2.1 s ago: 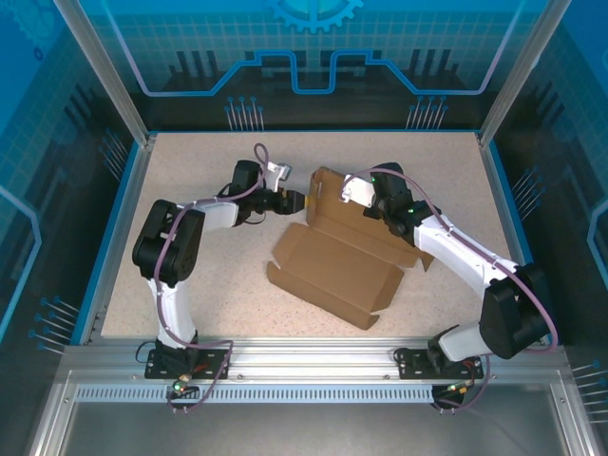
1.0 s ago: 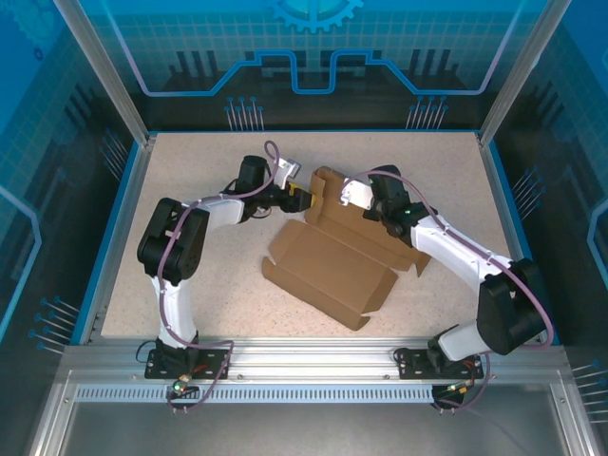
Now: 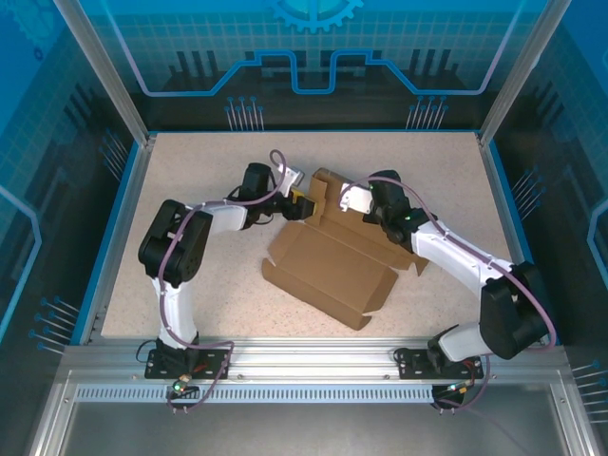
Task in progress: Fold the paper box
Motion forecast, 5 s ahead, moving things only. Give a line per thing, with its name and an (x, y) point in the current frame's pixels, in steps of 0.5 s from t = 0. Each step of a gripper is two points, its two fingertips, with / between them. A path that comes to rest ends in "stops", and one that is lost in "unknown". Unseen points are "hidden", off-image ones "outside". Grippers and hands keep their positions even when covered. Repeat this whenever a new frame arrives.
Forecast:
brown cardboard box: (340, 248) (340, 252) (339, 255) (338, 257) (336, 256) (334, 254) (335, 255) (337, 257) stops
robot's left gripper: (306, 198)/(316, 206) (299, 212)/(310, 220) (297, 206)/(308, 213) (296, 202)/(306, 207) (299, 200)/(305, 203) (298, 196)/(301, 197) (298, 193)/(301, 194) (294, 196)/(308, 202) (293, 193)/(314, 203) (296, 192)/(306, 197) (304, 194)/(305, 195)
robot's right gripper: (372, 192)/(372, 192) (363, 198)/(363, 198) stops

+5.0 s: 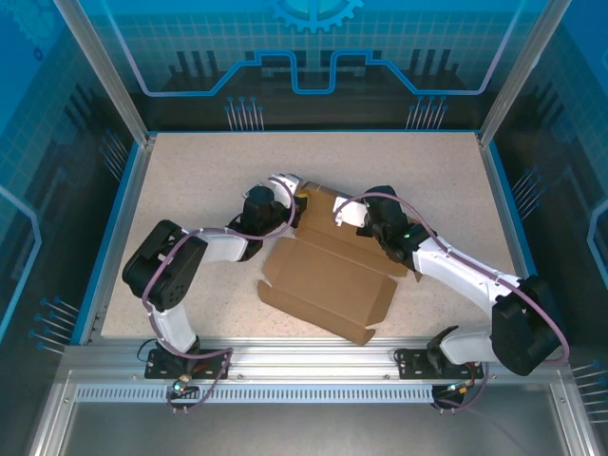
brown cardboard box: (337, 261) (337, 257) (337, 251) stops
robot's left gripper: (304, 194)/(305, 195) (301, 193)/(303, 193) (292, 191)/(294, 191) stops
robot's right gripper: (363, 203)/(363, 202) (357, 205)/(365, 190) (359, 209)/(384, 191) (382, 211)/(409, 204) (372, 210)/(396, 208) (371, 209)/(394, 210) (383, 245)/(407, 248) (381, 245)/(404, 251) (379, 242)/(402, 250) (373, 237)/(394, 242) (364, 242)/(382, 245)

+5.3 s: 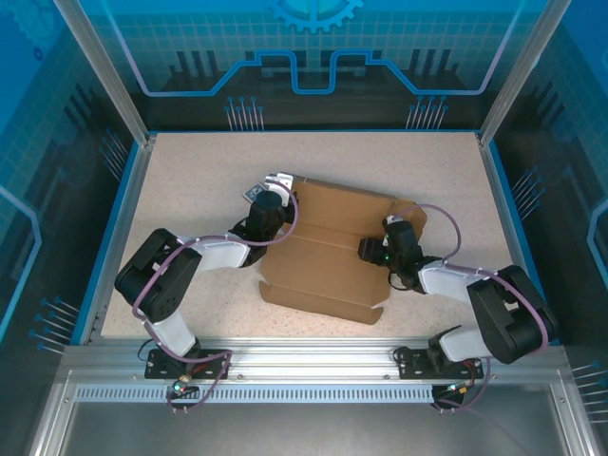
robot's right gripper: (364, 245)/(381, 247) (373, 234)/(396, 234) (402, 213)/(428, 211) (439, 212)/(462, 221) (420, 221)/(439, 229) (401, 220)/(418, 224) (398, 215)/(410, 216) (391, 213)/(403, 213) (380, 212)/(390, 210) (377, 211)/(388, 208) (379, 204)/(391, 202)

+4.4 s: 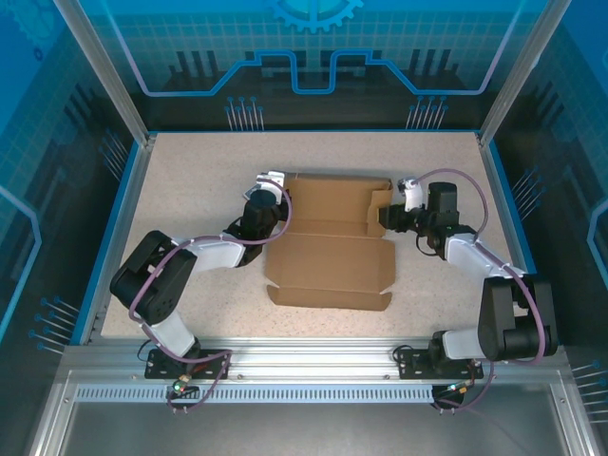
robot's right gripper: (378, 211)/(389, 208) (378, 206)/(390, 203) (380, 203)/(390, 202) (381, 200)/(394, 199) (384, 200)/(393, 199) (386, 201)/(395, 200) (378, 208)/(389, 207) (383, 209)/(390, 209) (387, 203)/(393, 204) (376, 206)/(390, 206) (365, 205)/(391, 203)

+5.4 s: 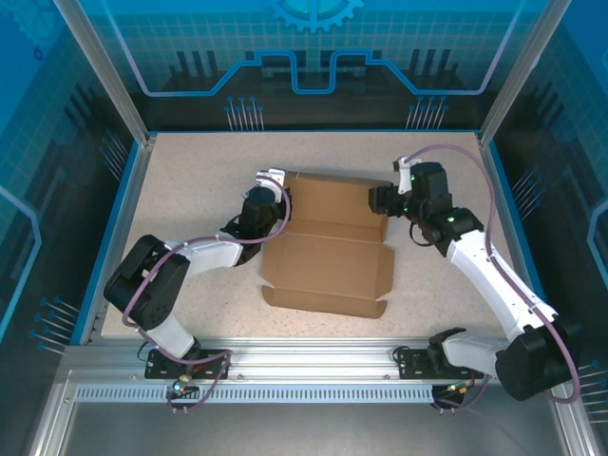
robot's left gripper: (282, 186)/(284, 187) (290, 191)/(292, 191) (291, 191)/(293, 192) (292, 191)/(295, 192) (292, 192)/(294, 192) (292, 191)/(293, 191) (292, 191)/(293, 191) (291, 191)/(293, 192) (284, 190)/(296, 193) (283, 191)/(301, 197) (275, 176)/(292, 177)
robot's right gripper: (374, 193)/(401, 190) (376, 178)/(394, 180) (380, 192)/(397, 196) (380, 198)/(396, 199) (379, 199)/(396, 199) (380, 183)/(402, 182) (384, 190)/(405, 190) (383, 199)/(399, 199) (385, 205)/(399, 205) stops

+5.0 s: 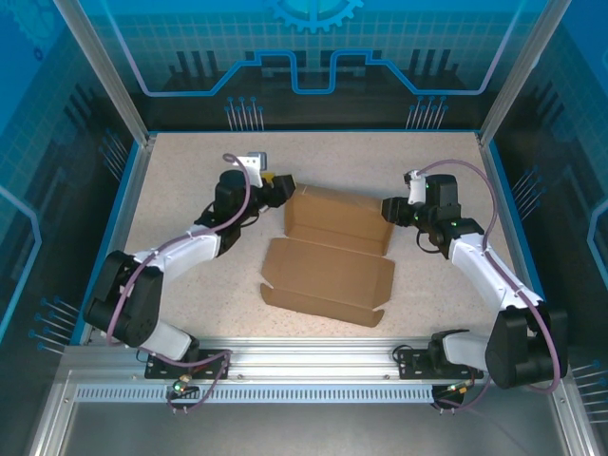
brown cardboard box: (333, 254) (333, 254) (332, 254) (330, 250) (329, 251) (328, 256) (328, 256) (329, 243) (329, 224) (332, 222) (335, 221)
robot's left gripper: (275, 176)/(292, 177) (283, 186)/(294, 185) (283, 186)/(294, 185) (273, 166)/(291, 165) (255, 182)/(274, 180) (242, 188)/(261, 185) (239, 187)/(259, 184) (239, 188)/(259, 184) (238, 189)/(258, 184) (224, 212)/(248, 204) (262, 217)/(276, 208)
robot's right gripper: (385, 205)/(398, 205) (385, 205)/(398, 205) (384, 205)/(397, 204) (383, 189)/(397, 190) (384, 170)/(400, 172) (350, 183)/(376, 167) (333, 208)/(350, 183) (345, 188)/(361, 179) (369, 192)/(385, 192) (371, 201)/(388, 202) (372, 203)/(388, 205)

